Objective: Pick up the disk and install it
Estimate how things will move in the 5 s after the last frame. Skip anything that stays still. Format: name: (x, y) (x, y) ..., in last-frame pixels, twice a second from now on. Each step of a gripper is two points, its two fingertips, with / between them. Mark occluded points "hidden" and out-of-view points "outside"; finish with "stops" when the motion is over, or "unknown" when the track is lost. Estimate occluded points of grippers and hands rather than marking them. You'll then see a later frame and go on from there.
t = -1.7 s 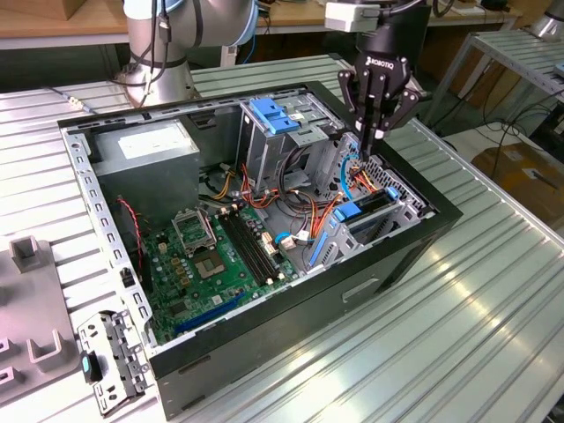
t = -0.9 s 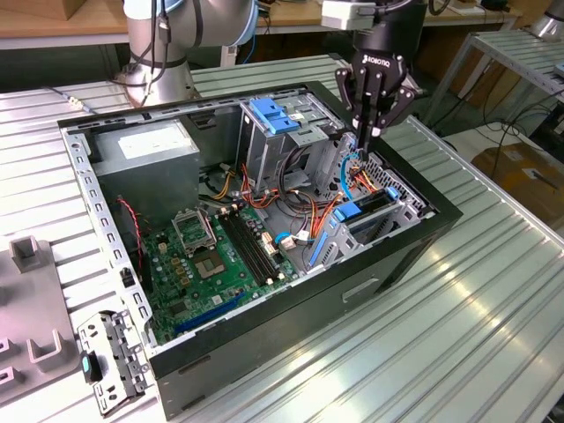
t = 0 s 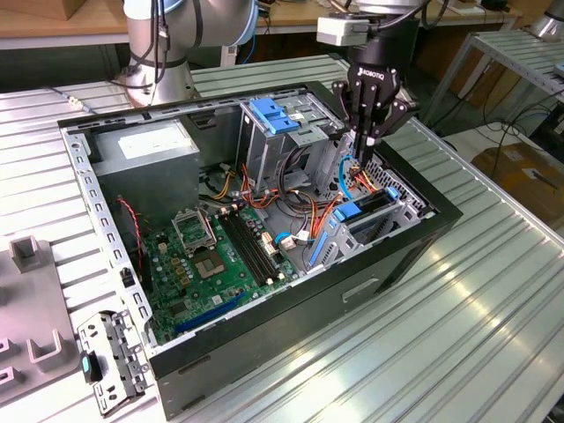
gripper: (361, 155)/(367, 158) (362, 158)/(365, 160) (360, 160)/(367, 163) (362, 163)/(365, 164) (359, 167)/(362, 168) (359, 171)/(362, 172) stops

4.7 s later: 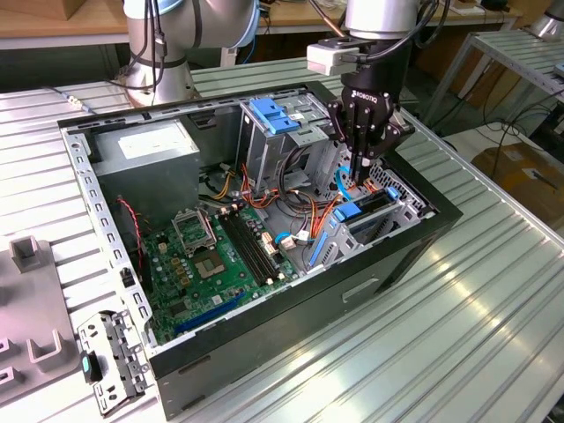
gripper: (359, 175)/(362, 176) (359, 175)/(362, 176) (359, 175)/(362, 176) (359, 175)/(362, 177) (359, 175)/(362, 177) (364, 180)/(367, 181) (370, 185)/(373, 187) (374, 189)/(377, 192) stops

